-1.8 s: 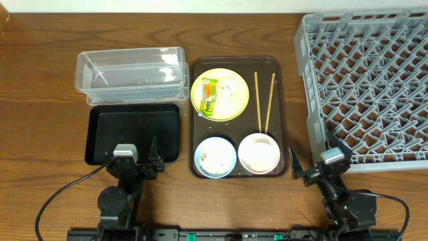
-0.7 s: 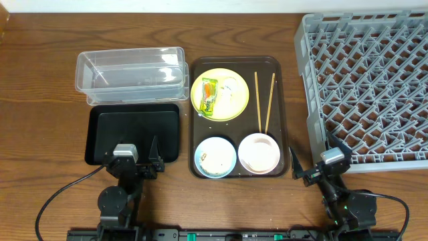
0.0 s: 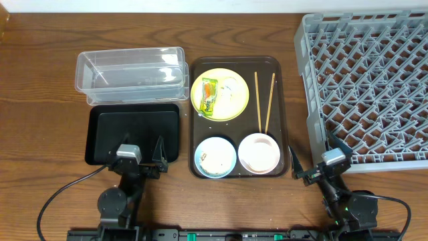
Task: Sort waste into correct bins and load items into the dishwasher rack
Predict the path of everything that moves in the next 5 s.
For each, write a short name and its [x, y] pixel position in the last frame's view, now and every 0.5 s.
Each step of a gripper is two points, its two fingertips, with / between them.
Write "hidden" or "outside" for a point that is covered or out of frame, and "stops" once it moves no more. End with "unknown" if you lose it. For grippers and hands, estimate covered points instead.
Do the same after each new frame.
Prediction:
white cup: [259, 154] [259, 154] [259, 154] [259, 154] [256, 149] [239, 123] [223, 96] [218, 89] [218, 85] [254, 92] [298, 102]
left gripper: [127, 134]/[161, 137] [128, 117]/[168, 121] [190, 126]/[203, 138] [243, 134]/[235, 152] [253, 137]/[246, 151] [230, 115]/[225, 125] [206, 93]/[205, 99] [200, 88]/[200, 94] [199, 86]/[198, 96] [208, 91]/[208, 100] [221, 99]/[220, 105]
right gripper: [290, 146]/[328, 131] [298, 139]/[337, 125] [303, 121]/[322, 108] [309, 109]/[311, 97] [307, 116]/[309, 102] [275, 110]/[284, 91] [242, 104]/[258, 80] [224, 103]/[239, 76] [226, 99]/[241, 74] [257, 103]/[270, 80] [295, 110]/[305, 87]

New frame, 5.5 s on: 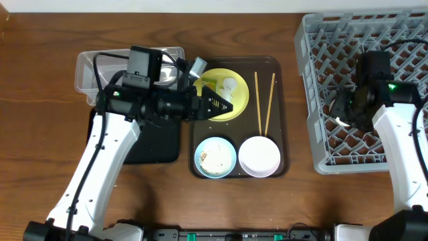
white cup: [342, 112] [346, 107] [341, 125] [338, 126] [335, 128] stops
crumpled white napkin: [227, 92] [227, 92] [227, 92] [227, 92] [227, 92] [227, 92] hidden hidden [147, 78] [147, 78] hidden
green snack wrapper: [208, 97] [208, 97] [208, 97] hidden hidden hidden hidden [208, 97] [208, 97] [208, 97] [189, 92]
left gripper: [233, 106]/[232, 110] [233, 108]/[233, 111] [233, 107]/[232, 111] [232, 101]/[230, 111] [231, 94]/[227, 111] [232, 91]/[228, 111] [227, 83]/[223, 97] [191, 68]/[190, 80] [200, 74]/[199, 94] [221, 88]/[217, 109] [202, 84]/[198, 103]
right gripper: [332, 117]/[340, 94] [334, 117]/[344, 94] [331, 130]/[341, 107] [316, 118]/[321, 100] [302, 106]/[300, 92] [293, 99]/[289, 88] stops

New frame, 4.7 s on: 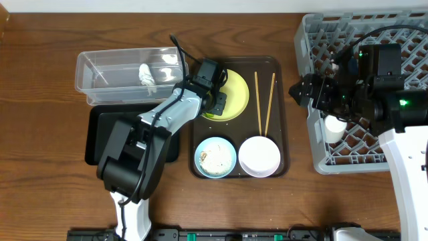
light blue bowl: [215, 157] [215, 157] [215, 157] [215, 157] [215, 157] [215, 155] [213, 146] [217, 145] [207, 139] [177, 115] [155, 117]
green snack wrapper: [208, 97] [177, 88] hidden [160, 74] [160, 74] [160, 74] [160, 74] [160, 74] [160, 74] hidden [160, 74]
rice and food scraps: [215, 159] [215, 159] [215, 159] [215, 159] [215, 159] [214, 157] [213, 148] [217, 147] [207, 140] [173, 119] [143, 136]
left gripper: [220, 94]/[215, 113] [190, 78]/[188, 97] [182, 74]/[181, 96] [218, 113]/[213, 135] [237, 133]/[230, 149] [237, 138]/[229, 150] [235, 140]/[230, 146] [240, 140]/[235, 146] [228, 133]/[224, 138] [190, 103]/[186, 109] [155, 108]/[152, 113]

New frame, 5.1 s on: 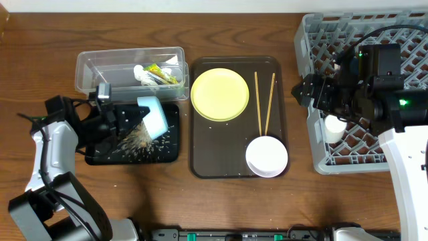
light blue bowl: [152, 117] [151, 115] [154, 116] [156, 121] [173, 129] [202, 145] [214, 147] stops
left gripper: [150, 108]/[147, 113] [149, 107]/[147, 112] [152, 108]/[149, 112] [156, 113]/[153, 117] [174, 119]/[171, 123] [220, 140]/[215, 146] [228, 134]/[221, 146] [192, 97]/[190, 128] [169, 108]/[170, 142] [151, 109]/[163, 135] [113, 115]/[156, 114]
right gripper: [296, 101]/[292, 89] [296, 101]/[292, 89] [296, 101]/[292, 89] [296, 100]/[292, 88] [296, 100]/[292, 88] [296, 100]/[292, 88] [295, 101]/[291, 88] [291, 108]/[286, 92] stops

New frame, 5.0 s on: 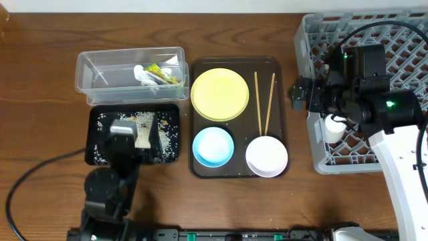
pink bowl: [267, 157] [267, 157] [267, 157] [267, 157] [267, 157] [267, 157] [267, 157] [268, 155] [268, 154] [268, 156] [304, 115]
left gripper: [110, 115]/[156, 113] [111, 131]/[148, 130] [116, 135]/[151, 135] stops
right gripper: [294, 107]/[290, 90] [294, 107]/[290, 90] [294, 107]/[290, 90] [285, 109]/[281, 92] [247, 124]/[242, 106] [256, 146]/[252, 127] [274, 157]/[269, 139] [280, 153]/[277, 141] [281, 151]/[279, 143] [281, 156]/[279, 148] [312, 118]/[313, 113]

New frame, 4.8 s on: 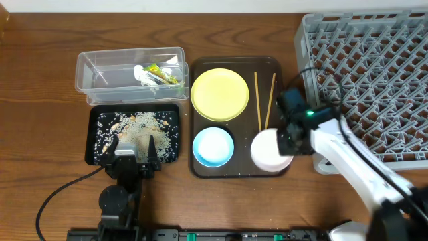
pink bowl: [272, 150] [352, 62] [390, 72] [372, 68] [345, 79] [336, 94] stops
light blue bowl: [213, 147] [213, 147] [213, 147] [213, 147] [213, 147] [213, 147] [216, 148] [240, 131] [339, 88] [407, 77] [395, 79]
right gripper: [284, 149]/[282, 142] [354, 72]/[360, 70] [389, 82]/[395, 79] [372, 79]/[378, 76] [346, 83]/[352, 79] [321, 92]/[325, 78] [266, 128]/[266, 118] [253, 133]/[251, 127] [347, 97]/[348, 92] [411, 88]/[416, 84] [400, 88]/[405, 84]

